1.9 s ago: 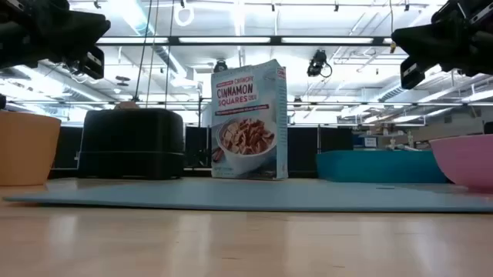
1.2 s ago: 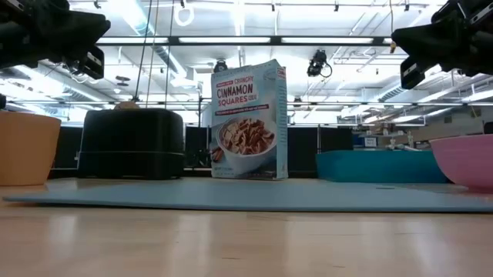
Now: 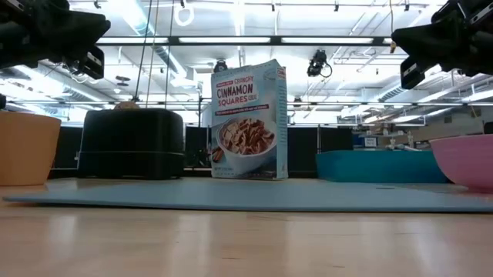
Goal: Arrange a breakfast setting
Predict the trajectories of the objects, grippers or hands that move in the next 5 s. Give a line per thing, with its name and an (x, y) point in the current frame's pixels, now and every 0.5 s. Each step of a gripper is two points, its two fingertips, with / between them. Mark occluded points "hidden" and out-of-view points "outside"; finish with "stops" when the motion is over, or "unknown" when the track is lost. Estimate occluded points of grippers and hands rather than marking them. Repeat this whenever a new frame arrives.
pink bowl: (490, 162) (490, 162) (490, 162) (490, 162) (490, 162) (490, 162) (490, 162) (490, 162) (479, 162) (364, 85) (269, 115)
robot's left gripper: (108, 25)/(104, 21) (109, 25)/(104, 21) outside (142, 36)/(140, 33) (166, 23)/(166, 23) (181, 12)/(181, 12) stops
robot's right gripper: (392, 36)/(390, 38) (392, 36)/(390, 38) (392, 36)/(390, 38) (392, 36)/(390, 38) (379, 25)/(379, 26) (354, 44)/(354, 44) (431, 91)/(432, 92) (458, 145)/(466, 143) (462, 156)/(462, 156) (363, 66)/(363, 67) (305, 126)/(304, 126)

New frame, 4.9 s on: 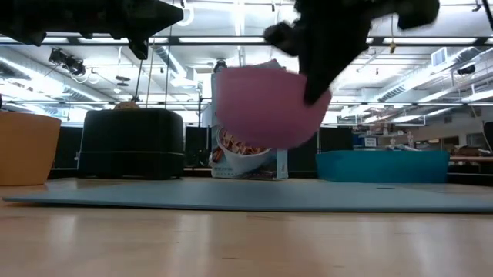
pink bowl: (272, 106) (260, 148) (260, 154) (260, 154) (260, 154) (262, 154) (268, 154) stops
light blue placemat: (257, 195) (257, 195) (257, 195) (257, 195) (257, 195) (259, 195) (266, 195) stops
robot's left gripper: (182, 14)/(181, 12) (182, 14)/(181, 12) (182, 14)/(181, 12) (182, 13)/(181, 11) (181, 13)/(181, 11) (179, 16)/(178, 14) (178, 23)/(178, 21) (178, 22)/(177, 20) (165, 0)/outside (142, 32)/(138, 21) (71, 76)/(71, 70)
robot's right gripper: (307, 106)/(306, 106) (300, 143)/(296, 143) (329, 88)/(314, 91) (387, 170)/(379, 168) (383, 191)/(383, 191) (391, 193)/(391, 193) (397, 190)/(397, 190) (396, 189)/(396, 188) (397, 189)/(396, 189) (378, 135)/(377, 134) (377, 106)/(371, 105)

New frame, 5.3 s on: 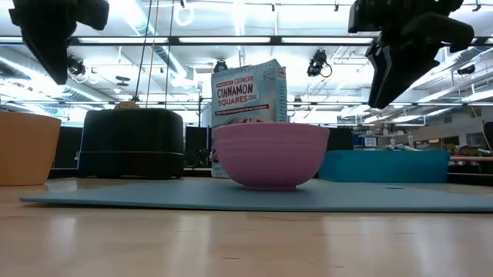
orange cup: (18, 148) (18, 148) (18, 148) (18, 148) (18, 148) (18, 148) (15, 148) (33, 128) (58, 104) (86, 82) (92, 84)
robot's left gripper: (62, 85)/(64, 82) (38, 93)/(42, 94) (34, 99)/(40, 101) (54, 108)/(60, 110) (53, 100)/(61, 101) (21, 113)/(29, 116) (22, 129)/(26, 131) (23, 130)/(23, 130) (55, 86)/(55, 86) (81, 54)/(81, 54) (80, 55)/(79, 55)
robot's right gripper: (378, 109)/(372, 108) (385, 110)/(377, 110) (395, 106)/(385, 106) (399, 103)/(388, 104) (397, 102)/(387, 103) (394, 101)/(384, 102) (393, 99)/(382, 101) (357, 67)/(344, 73) (247, 35)/(248, 43) (151, 68)/(166, 79) (95, 80)/(121, 97)

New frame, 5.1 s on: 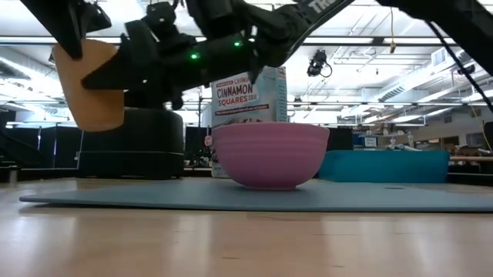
orange cup: (92, 85) (106, 88) (110, 89) (153, 57) (270, 41) (340, 88) (347, 118) (341, 142) (338, 147) (335, 149) (334, 151)
robot's left gripper: (81, 61)/(80, 60) (95, 62)/(95, 61) (102, 63)/(99, 61) outside outside outside outside outside outside stops
robot's right gripper: (84, 79)/(110, 99) (74, 90)/(101, 107) (78, 93)/(100, 106) (98, 54)/(117, 70) (255, 50)/(262, 63) (322, 96)/(322, 106) (327, 130)/(324, 135) (320, 159)/(320, 159) (312, 152)/(312, 153) (315, 161)/(315, 161) (325, 162)/(324, 164)

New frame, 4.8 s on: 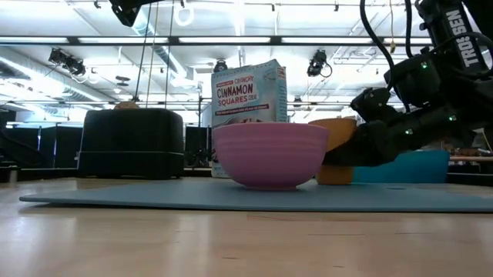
robot's left gripper: outside outside outside (198, 45)/(192, 33) (262, 89)/(263, 83) (270, 130)/(272, 128) (272, 124)/(273, 117) (267, 98)/(267, 91) outside outside outside
robot's right gripper: (316, 162)/(316, 162) (339, 162)/(336, 164) (361, 172)/(356, 174) (396, 171)/(381, 170) (388, 129)/(372, 137) (403, 175)/(376, 178) (400, 184)/(373, 185) (398, 184)/(372, 185) (393, 88)/(382, 103) (379, 107)/(397, 107) (380, 140)/(408, 132)

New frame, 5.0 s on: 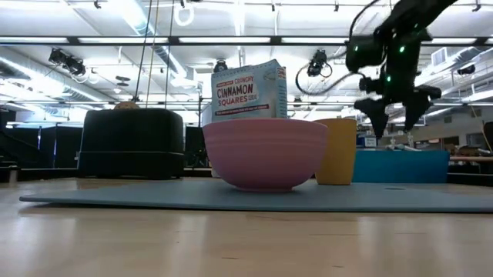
robot's left gripper: outside outside outside outside (125, 22)/outside (127, 9)/outside (148, 14)/outside (148, 11)/outside (149, 6)/outside (146, 3)/outside outside
robot's right gripper: (380, 140)/(408, 132) (387, 162)/(416, 150) (380, 168)/(408, 159) (362, 155)/(394, 153) (365, 155)/(394, 150) (376, 165)/(388, 154) (363, 158)/(378, 151) (369, 156)/(382, 148) (394, 164)/(402, 157) (389, 168)/(394, 162) (385, 171)/(386, 169)

